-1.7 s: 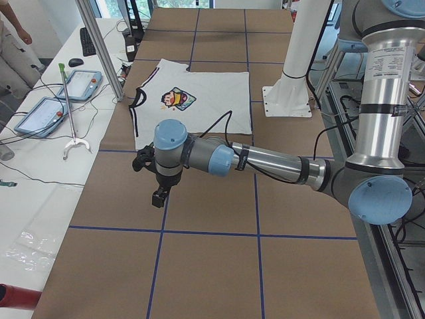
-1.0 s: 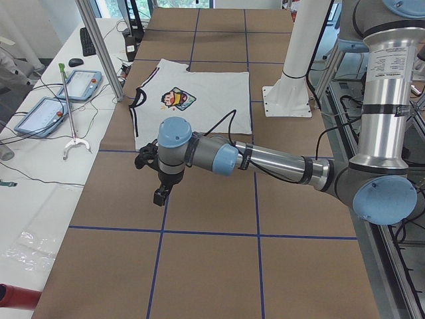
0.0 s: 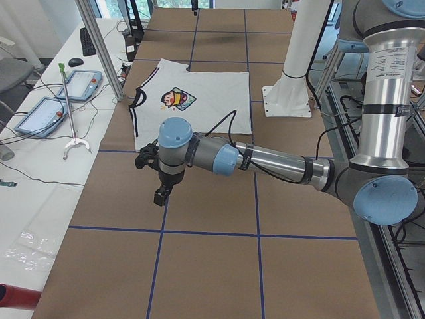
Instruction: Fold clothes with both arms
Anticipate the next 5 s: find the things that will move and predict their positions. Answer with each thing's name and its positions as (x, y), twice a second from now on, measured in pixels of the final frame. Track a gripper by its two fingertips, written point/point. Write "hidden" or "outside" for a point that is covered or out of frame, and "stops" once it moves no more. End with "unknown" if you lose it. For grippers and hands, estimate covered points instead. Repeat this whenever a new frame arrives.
robot's left gripper: (162, 203)/(176, 183) (162, 202)/(176, 182) (164, 200)/(177, 180) (168, 197)/(181, 178) (169, 198)/(182, 179) (169, 198)/(182, 178) (170, 196)/(183, 176) (170, 195)/(183, 175) (170, 194)/(183, 175) (164, 187)/(178, 169) (152, 163)/(166, 145)
robot's right gripper: (196, 15)/(195, 11) (183, 30)/(183, 26) (167, 51)/(170, 46) (160, 60)/(165, 56) (160, 61)/(164, 58) (161, 60)/(161, 60) (158, 61)/(158, 61) (156, 69)/(156, 69) (153, 71)/(153, 71) (151, 72)/(156, 70) (159, 67)/(167, 65)

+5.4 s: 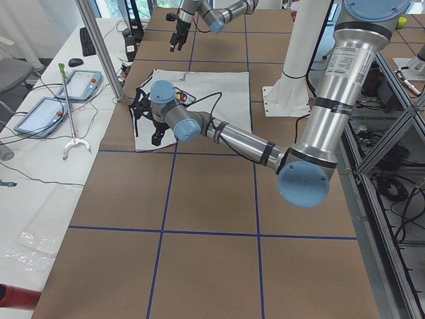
robot's left gripper: (159, 146)/(168, 129) (147, 145)/(153, 131) (137, 152)/(143, 140) (139, 152)/(143, 142) (139, 151)/(141, 144) (139, 148)/(139, 147) (140, 129)/(140, 129) (154, 113)/(154, 113) (149, 115)/(149, 114) (147, 114)/(147, 113) (151, 109)/(153, 100)
robot's right gripper: (171, 55)/(178, 53) (185, 40)/(191, 40) (188, 37)/(193, 38) (188, 38)/(193, 38) (187, 38)/(193, 38) (187, 39)/(193, 39) (187, 39)/(193, 39) (186, 40)/(192, 40) (186, 44)/(192, 43) (186, 44)/(191, 43) (192, 49)/(198, 47)

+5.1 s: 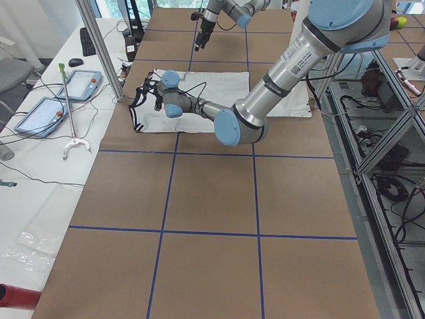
robot's left gripper: (154, 109)/(156, 98) (177, 105)/(180, 91) (183, 103)/(185, 90) (183, 104)/(186, 90) (183, 104)/(186, 90) (183, 104)/(185, 90) (183, 104)/(185, 90) (183, 104)/(185, 90) (184, 103)/(186, 90) (197, 106)/(198, 92) (224, 121)/(222, 109)
robot's right gripper: (194, 50)/(200, 48) (219, 64)/(225, 60) (235, 73)/(243, 68) (241, 74)/(248, 70) (244, 75)/(250, 70) (245, 75)/(251, 70) (245, 75)/(250, 71) (247, 74)/(249, 73) (248, 72)/(248, 72) stops

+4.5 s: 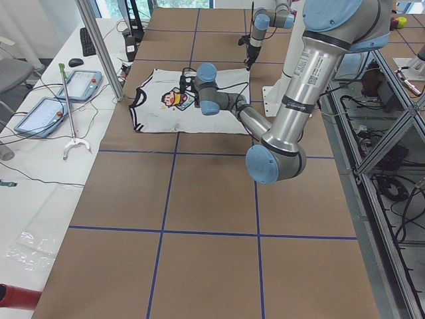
white cartoon print T-shirt: (193, 102) (193, 102) (193, 102) (193, 102) (193, 102) (195, 101) (197, 99) (198, 100) (199, 101) (191, 101) (183, 101)
robot's left gripper: (198, 106)/(198, 92) (225, 122)/(222, 110) (249, 131)/(245, 121) (255, 134)/(251, 126) (251, 136)/(248, 129) (249, 132)/(249, 131) (254, 120)/(254, 120) (266, 109)/(266, 109) (249, 104)/(249, 103) (210, 109)/(210, 109) (188, 115)/(188, 115)
robot's right gripper: (248, 71)/(248, 70) (248, 70)/(248, 70) (247, 70)/(248, 70) (247, 70)/(247, 70) (247, 70)/(247, 70) (247, 70)/(247, 70) (248, 67)/(249, 66) (257, 60)/(257, 60) (242, 56)/(242, 56) (210, 56)/(210, 55) (188, 56)/(189, 56)

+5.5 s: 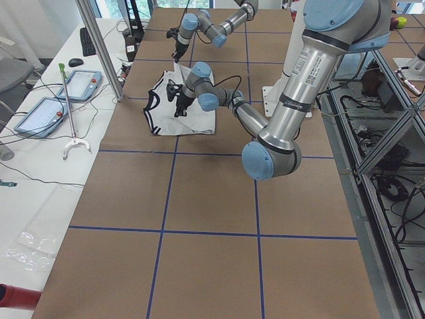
robot's left gripper: (176, 117)/(176, 116) (165, 124)/(165, 123) (162, 125)/(162, 125) (161, 128)/(161, 128) (161, 129)/(161, 129) (162, 131)/(162, 130) (164, 131)/(164, 124) (164, 128)/(164, 121) stops
robot's right gripper: (177, 62)/(177, 62) (173, 66)/(173, 66) (172, 67)/(172, 67) (172, 68)/(172, 67) (170, 68)/(171, 68) (168, 69)/(170, 68) (172, 66)/(175, 65) (192, 67)/(196, 65) (203, 71)/(209, 70) (207, 74)/(212, 73) (209, 74)/(210, 74)

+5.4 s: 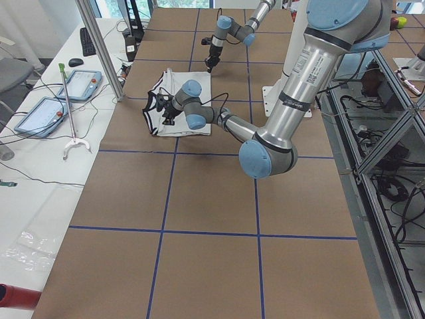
white cartoon print T-shirt: (180, 104) (201, 96) (222, 89) (239, 84) (238, 88) (238, 88) (238, 88) (237, 88) (233, 90) (230, 92) (227, 94)
robot's left gripper: (164, 124)/(164, 117) (167, 117)/(167, 110) (181, 112)/(181, 102) (201, 117)/(199, 106) (225, 116)/(221, 106) (234, 121)/(230, 112) (237, 123)/(233, 115) (237, 123)/(234, 116) (236, 124)/(233, 118) (230, 121)/(230, 121) (201, 125)/(201, 124)
robot's right gripper: (209, 73)/(210, 73) (222, 66)/(222, 66) (258, 61)/(258, 61) (279, 62)/(279, 62) (259, 66)/(265, 60) (226, 62)/(235, 57) (217, 60)/(225, 55) stops

